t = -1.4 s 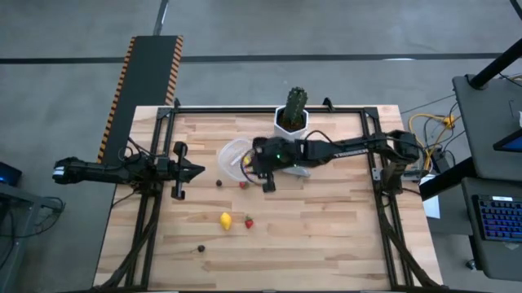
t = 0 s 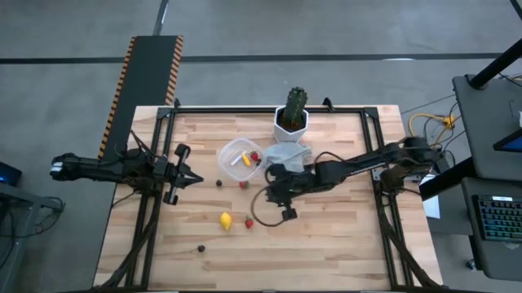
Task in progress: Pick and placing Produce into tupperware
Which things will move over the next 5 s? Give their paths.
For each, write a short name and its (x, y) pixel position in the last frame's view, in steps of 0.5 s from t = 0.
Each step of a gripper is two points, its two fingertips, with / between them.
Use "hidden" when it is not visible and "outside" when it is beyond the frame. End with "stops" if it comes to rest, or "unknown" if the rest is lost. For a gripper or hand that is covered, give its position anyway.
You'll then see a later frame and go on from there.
robot's left gripper: (204, 179)/(204, 179) (206, 172)/(206, 172) (227, 160)/(227, 160) (210, 175)/(210, 175) (210, 196)/(210, 200) (199, 217)/(200, 226) (194, 245)/(196, 253) stops
robot's right gripper: (266, 199)/(265, 196) (297, 193)/(296, 189) (302, 186)/(301, 182) (301, 179)/(301, 175) (301, 174)/(301, 171) stops

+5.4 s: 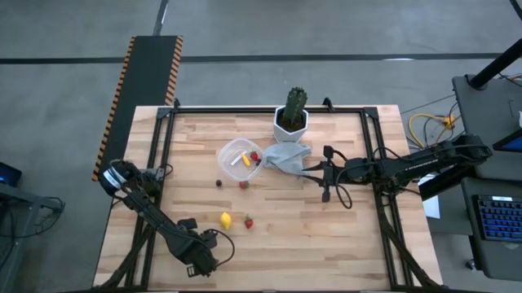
robot's left gripper: (195, 250)/(196, 256) (196, 252)/(196, 252) (204, 246)/(204, 246) (205, 245)/(205, 245) (206, 244)/(206, 244) (205, 240)/(205, 240) (205, 247)/(205, 249) (203, 241)/(207, 252) (205, 242)/(210, 251) stops

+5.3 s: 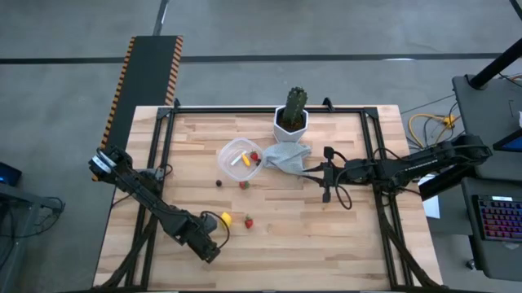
robot's left gripper: (203, 245)/(210, 253) (204, 246)/(208, 250) (204, 246)/(207, 249) (204, 245)/(207, 248) (207, 240)/(210, 244) (212, 222)/(214, 226) (229, 183)/(230, 187) (239, 158)/(240, 162) (238, 155)/(240, 162) (230, 159)/(232, 166) (220, 168)/(225, 172)

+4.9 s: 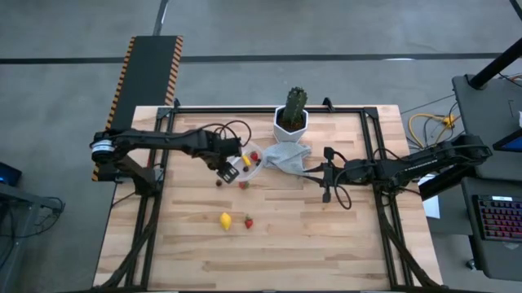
robot's left gripper: (222, 164)/(227, 169) (218, 176)/(224, 179) (219, 175)/(226, 177) (218, 180)/(224, 182) (218, 182)/(225, 184) (219, 183)/(225, 185) (220, 182)/(226, 185) (221, 182)/(225, 183) (219, 182)/(222, 183) (214, 181)/(217, 183) (223, 167)/(226, 169)

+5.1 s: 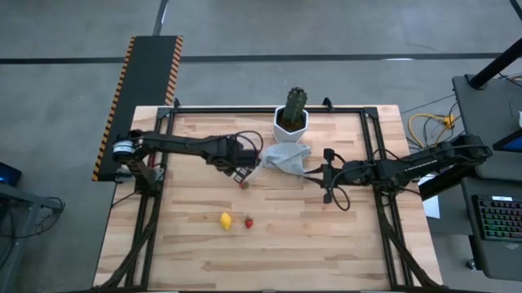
robot's left gripper: (225, 163)/(228, 165) (231, 154)/(234, 156) (233, 157)/(235, 159) (234, 156)/(240, 160) (254, 148)/(258, 155) (239, 169)/(242, 179) (229, 179)/(232, 189) (227, 197)/(230, 206) (224, 213)/(231, 217) (225, 223)/(235, 225) (214, 215)/(227, 216)

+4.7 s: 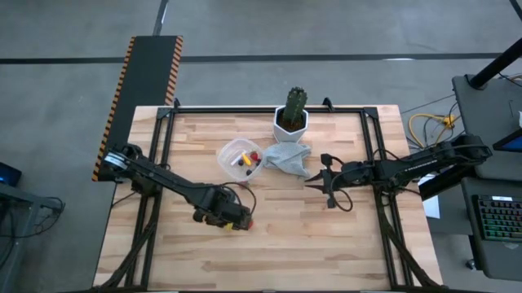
robot's left gripper: (226, 224)/(238, 226) (215, 215)/(228, 215) (217, 214)/(229, 216) (220, 219)/(232, 221) (221, 221)/(233, 222) (219, 220)/(231, 222) (220, 221)/(232, 222) (221, 222)/(233, 223) (223, 223)/(233, 224) (224, 223)/(234, 224) (222, 219)/(232, 220)

